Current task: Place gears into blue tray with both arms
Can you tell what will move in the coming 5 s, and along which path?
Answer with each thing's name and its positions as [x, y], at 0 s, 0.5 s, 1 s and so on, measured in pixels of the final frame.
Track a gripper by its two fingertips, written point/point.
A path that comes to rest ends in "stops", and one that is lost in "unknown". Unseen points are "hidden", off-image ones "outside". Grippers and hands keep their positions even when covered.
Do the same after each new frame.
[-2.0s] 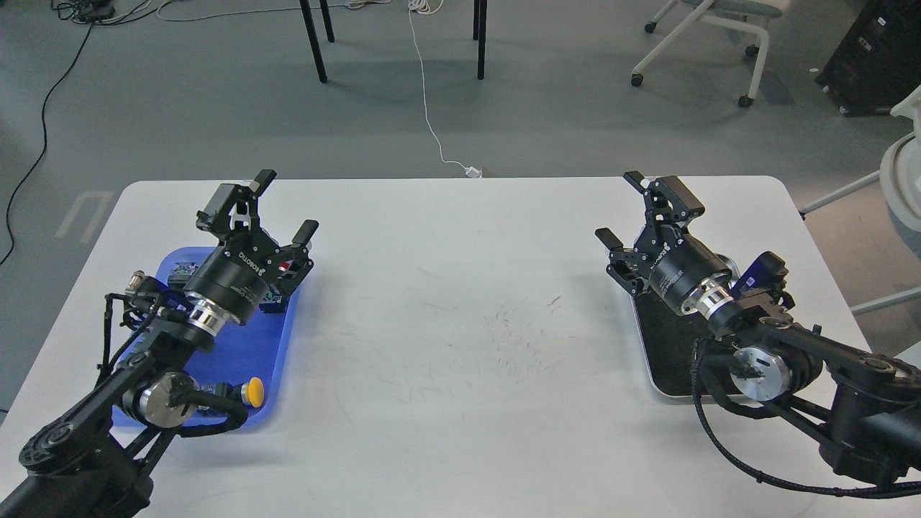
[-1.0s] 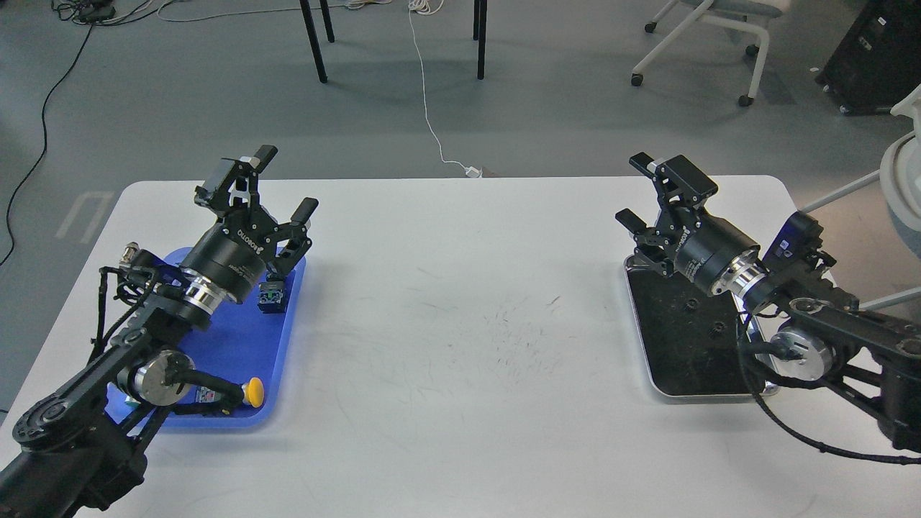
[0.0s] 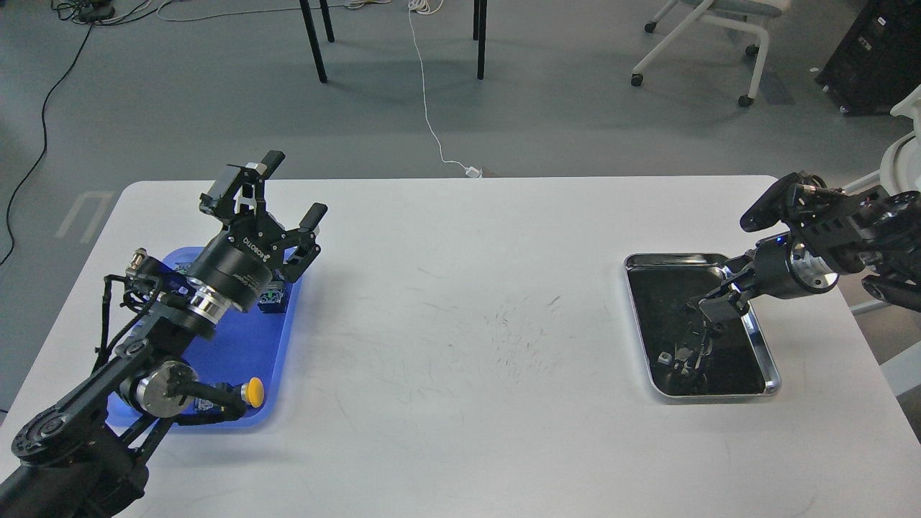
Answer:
small black gear: [692, 304] [692, 304] [692, 304] [691, 305] [639, 255] [553, 286] [471, 317] [478, 335] [485, 342] stops
robot's left gripper: [277, 157]/[320, 205] [277, 166]/[319, 213] [278, 169]/[320, 216] [278, 169]/[319, 216] [278, 169]/[320, 216] [264, 156]/[309, 204] [259, 162]/[303, 210] [257, 164]/[301, 211] [261, 166]/[304, 214] [281, 168]/[318, 217] [400, 199]/[398, 229]
robot's right gripper: [697, 304]/[726, 273] [681, 315]/[707, 291] [678, 312]/[696, 297] [685, 307]/[690, 303] [644, 258]/[650, 253] [460, 294]/[466, 288] [469, 318]/[474, 312] [476, 339]/[485, 328] [471, 351]/[498, 319] [430, 247]/[470, 240] [628, 157]/[613, 208]

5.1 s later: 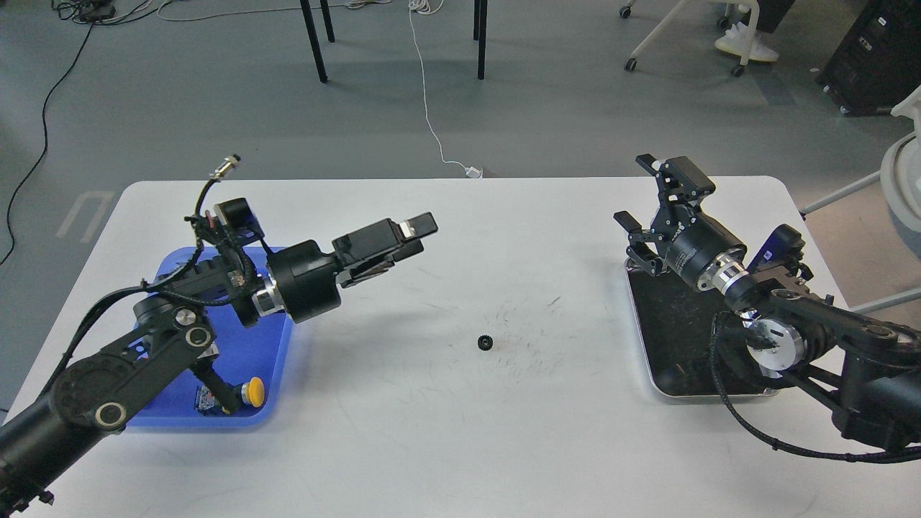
small black gear: [485, 342] hidden hidden [485, 342] [477, 334] [391, 285] [238, 311] [220, 349] [214, 356] stops
robot's left gripper: [442, 229]/[427, 248] [515, 348]/[491, 300] [504, 353]/[487, 317] [502, 355]/[489, 327] [488, 346]/[485, 338] [414, 282]/[410, 272] [235, 328]/[228, 319] [225, 350]/[217, 340] [228, 365]/[198, 330] [318, 198]/[289, 203] [260, 145]/[294, 193]
robot's right gripper: [645, 159]/[621, 211] [683, 182]/[650, 232] [691, 185]/[657, 236] [691, 185]/[657, 235] [689, 187]/[656, 237] [686, 187]/[653, 238] [673, 191]/[640, 241] [673, 190]/[640, 240] [674, 190]/[641, 240] [670, 173]/[644, 224] [660, 257]/[695, 262]

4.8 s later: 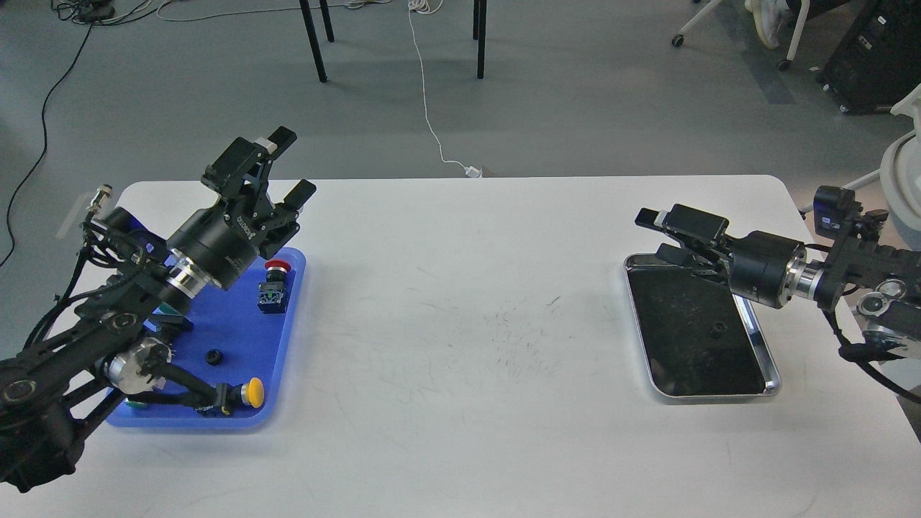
small black gear: [718, 328] [718, 328] [718, 328] [718, 328] [718, 328] [715, 331] [702, 315] [536, 294] [490, 341] [485, 349] [485, 350]
robot's left gripper: [280, 135]/[305, 184] [246, 149]/[288, 197] [245, 158]/[285, 205] [245, 159]/[285, 206] [243, 158]/[283, 206] [242, 158]/[282, 206] [241, 158]/[281, 206] [224, 147]/[267, 195] [187, 154]/[235, 202] [185, 160]/[233, 208] [197, 162]/[240, 210]
robot's right gripper: [642, 219]/[663, 248] [713, 310]/[752, 281] [706, 338]/[735, 304] [713, 345]/[737, 314] [710, 341]/[726, 321] [711, 337]/[718, 327] [708, 323]/[713, 318] [538, 294]/[543, 288] [479, 347]/[484, 340] [474, 362]/[495, 333] [466, 273]/[503, 257]

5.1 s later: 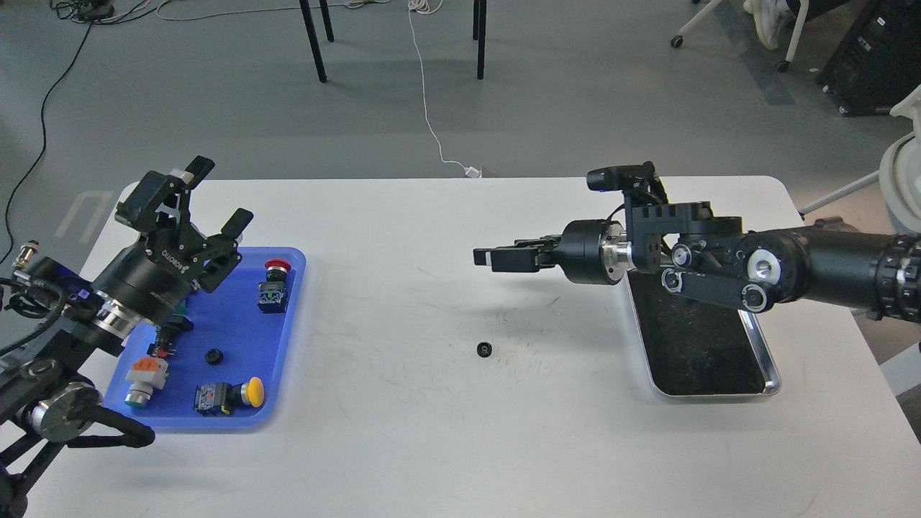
small black gear: [485, 350] [485, 350] [485, 350] [485, 350] [485, 350] [486, 350] [471, 326] [380, 271] [306, 271] [251, 304] [228, 321]
robot's left gripper: [214, 163]/[250, 210] [414, 278]/[384, 266] [485, 353]/[463, 305] [495, 358]/[478, 321] [501, 360]/[487, 332] [492, 355]/[488, 346] [482, 334]/[478, 323] [389, 273]/[383, 262] [312, 270]/[304, 261] [264, 308]/[256, 299] [235, 324]/[223, 312]
robot's right gripper: [485, 249]/[522, 245] [651, 165]/[635, 214] [714, 169]/[674, 216] [721, 178]/[680, 224] [722, 177]/[681, 224] [724, 174]/[682, 221] [751, 165]/[707, 212] [741, 166]/[698, 214] [717, 171]/[675, 217] stops

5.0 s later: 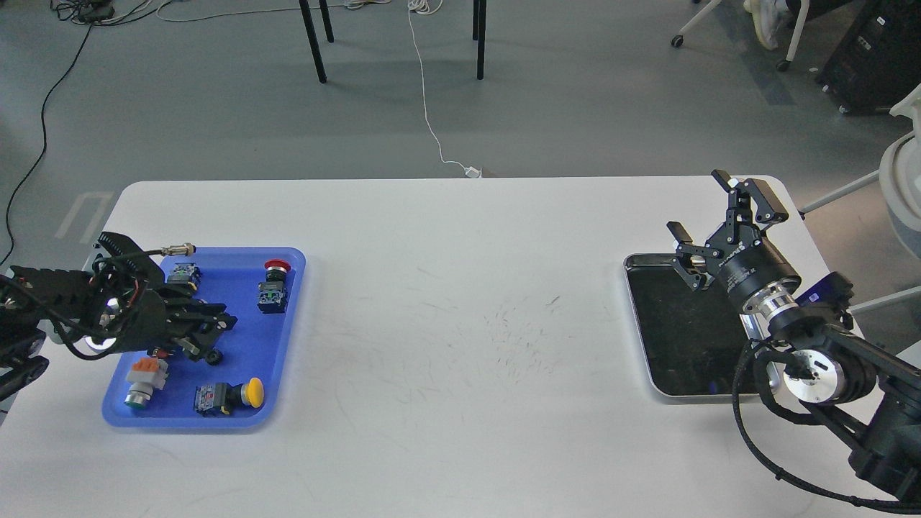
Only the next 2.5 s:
robot's left gripper: [234, 325]/[221, 312] [247, 293]/[209, 262] [282, 111]/[287, 152] [222, 111]/[267, 160] [220, 138]/[271, 184] [215, 147]/[268, 192]
robot's right gripper: [715, 173]/[673, 219] [717, 170]/[675, 217] [717, 155]/[675, 203] [725, 130]/[681, 180] [713, 121]/[665, 172] [709, 123]/[662, 174]

